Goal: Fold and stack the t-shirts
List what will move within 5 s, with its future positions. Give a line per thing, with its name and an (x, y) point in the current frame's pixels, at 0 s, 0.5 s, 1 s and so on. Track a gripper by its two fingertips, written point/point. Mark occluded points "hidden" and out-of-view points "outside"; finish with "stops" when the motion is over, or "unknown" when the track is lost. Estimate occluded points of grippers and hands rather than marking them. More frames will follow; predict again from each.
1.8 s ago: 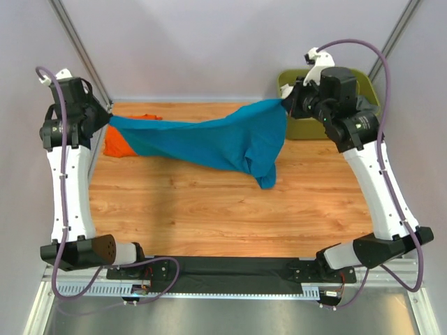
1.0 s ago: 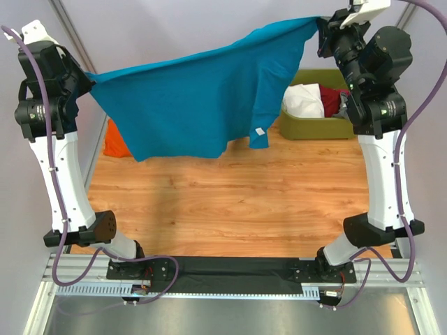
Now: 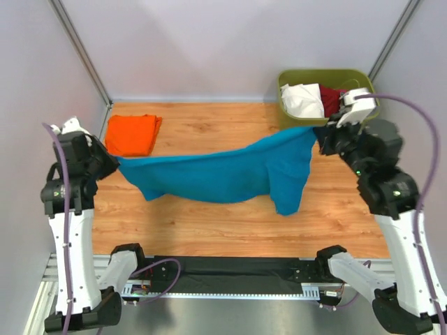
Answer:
teal t-shirt: (225, 173) (219, 193) (222, 195) stops
robot's left gripper: (115, 158)/(115, 158) (139, 165)/(139, 165) (146, 183)/(146, 183) (146, 184)/(146, 184) (145, 185)/(145, 185) (146, 185)/(146, 185) (146, 184)/(146, 184) (146, 184)/(146, 184) (147, 183)/(147, 183) (147, 184)/(147, 184) (144, 187)/(147, 184)
robot's right gripper: (315, 126)/(315, 126) (290, 153)/(290, 153) (274, 185)/(274, 185) (262, 210)/(266, 208) (260, 214)/(272, 207) (252, 220)/(267, 211) (262, 220)/(271, 215) (269, 214)/(269, 214) (263, 218)/(269, 215) (268, 216)/(269, 215) (270, 213)/(270, 213)

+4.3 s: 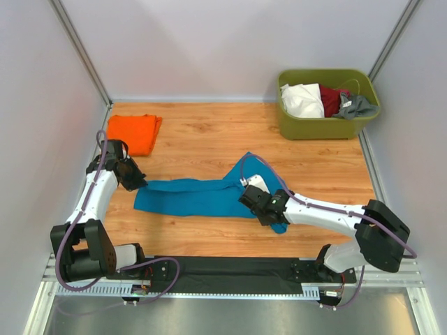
teal t-shirt: (222, 195) (222, 195) (222, 195) (222, 195) (222, 195) (222, 195) (222, 195) (218, 195) (210, 150) (202, 99) (206, 101)
robot's left gripper: (147, 183)/(147, 183) (147, 184)/(147, 184) (134, 195)/(148, 182) (140, 212)/(150, 196) (151, 208)/(154, 191) (150, 200)/(151, 184) (144, 197)/(145, 187) (138, 192)/(138, 192) (111, 126)/(111, 126) (88, 67)/(88, 67) (75, 70)/(75, 70)
robot's right gripper: (266, 217)/(269, 216) (270, 214)/(270, 214) (270, 213)/(270, 213) (270, 213)/(270, 213) (270, 213)/(270, 213) (270, 214)/(270, 214) (270, 214)/(270, 214) (274, 203)/(274, 203) (302, 101)/(302, 101) (315, 32)/(315, 32) (339, 31)/(339, 31)

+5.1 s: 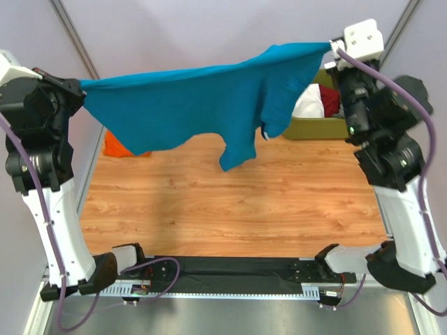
teal t-shirt: (207, 103) (225, 164) (202, 200) (205, 189) (206, 177) (207, 176) (209, 182) (210, 188) (210, 189) (212, 190) (213, 197)
robot's left gripper: (74, 78)/(74, 78) (68, 136)/(68, 136) (121, 141)/(121, 141) (132, 135)/(132, 135) (133, 132)/(133, 132) (135, 132)/(135, 132) (135, 142)/(135, 142) (137, 158)/(137, 158) (138, 163)/(138, 163) (125, 157)/(125, 157) (93, 147)/(93, 147)
robot's right gripper: (349, 41)/(349, 41) (391, 93)/(391, 93) (302, 126)/(302, 126) (271, 110)/(271, 110) (268, 96)/(268, 96) (268, 102)/(268, 102) (273, 116)/(273, 116) (277, 137)/(277, 137) (277, 148)/(277, 148) (294, 143)/(294, 143) (352, 138)/(352, 138)

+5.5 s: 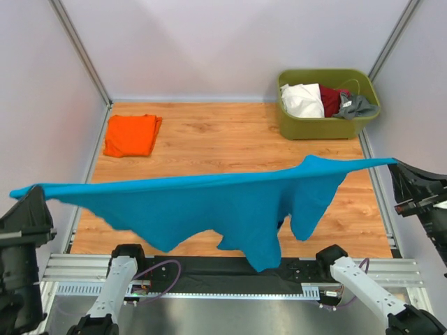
teal t-shirt: (213, 206) (198, 209) (204, 198) (206, 186) (206, 172) (198, 114) (190, 116) (209, 166) (208, 189) (206, 195) (205, 187)
robot's left gripper: (35, 182)/(35, 182) (105, 142)/(105, 142) (129, 151)/(129, 151) (134, 137)/(134, 137) (135, 123)/(135, 123) (112, 78)/(112, 78) (71, 96)/(71, 96) (28, 139)/(28, 139) (107, 137)/(107, 137) (123, 145)/(123, 145) (124, 134)/(124, 134)
robot's right gripper: (392, 155)/(392, 155) (313, 135)/(313, 135) (285, 136)/(285, 136) (279, 112)/(279, 112) (277, 103)/(277, 103) (299, 48)/(299, 48) (346, 62)/(346, 62) (379, 74)/(379, 74) (329, 97)/(329, 97) (285, 123)/(285, 123) (274, 103)/(274, 103)

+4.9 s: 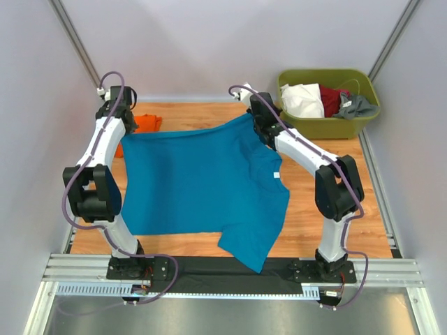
teal t-shirt: (205, 186) (206, 187) (207, 189) (208, 194) (208, 198) stops
robot's left gripper: (125, 133)/(125, 133) (127, 137)/(127, 137) (129, 146)/(129, 146) (128, 153)/(128, 153) (128, 161)/(128, 161) (128, 164)/(128, 164) (128, 165)/(128, 165) (129, 172)/(129, 172) (125, 177)/(134, 172) (121, 157)/(139, 146) (154, 157)/(166, 150)
robot's right gripper: (275, 106)/(275, 106) (268, 102)/(268, 102) (269, 114)/(269, 114) (273, 123)/(273, 123) (277, 143)/(277, 143) (273, 151)/(273, 151) (273, 161)/(273, 161) (271, 166)/(271, 166) (268, 170)/(272, 167) (252, 148)/(275, 142) (244, 159)/(256, 159)

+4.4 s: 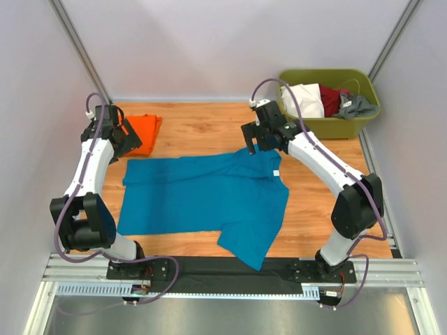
robot's left gripper: (119, 159)/(138, 147) (152, 158)/(163, 150) (170, 158)/(176, 153) (163, 165)/(169, 160) (162, 164)/(168, 160) (162, 146)/(170, 142) (178, 156)/(189, 152) (175, 159)/(187, 156) (174, 162)/(186, 159) (175, 164)/(187, 161) (185, 162)/(197, 160)
robot's right gripper: (252, 150)/(275, 143) (244, 159)/(257, 159) (252, 159)/(260, 159) (261, 164)/(268, 165) (271, 170)/(277, 172) (260, 150)/(271, 152) (240, 171)/(255, 172) (240, 174)/(251, 175) (242, 179)/(247, 180) (237, 196)/(243, 196) (247, 170)/(258, 171)

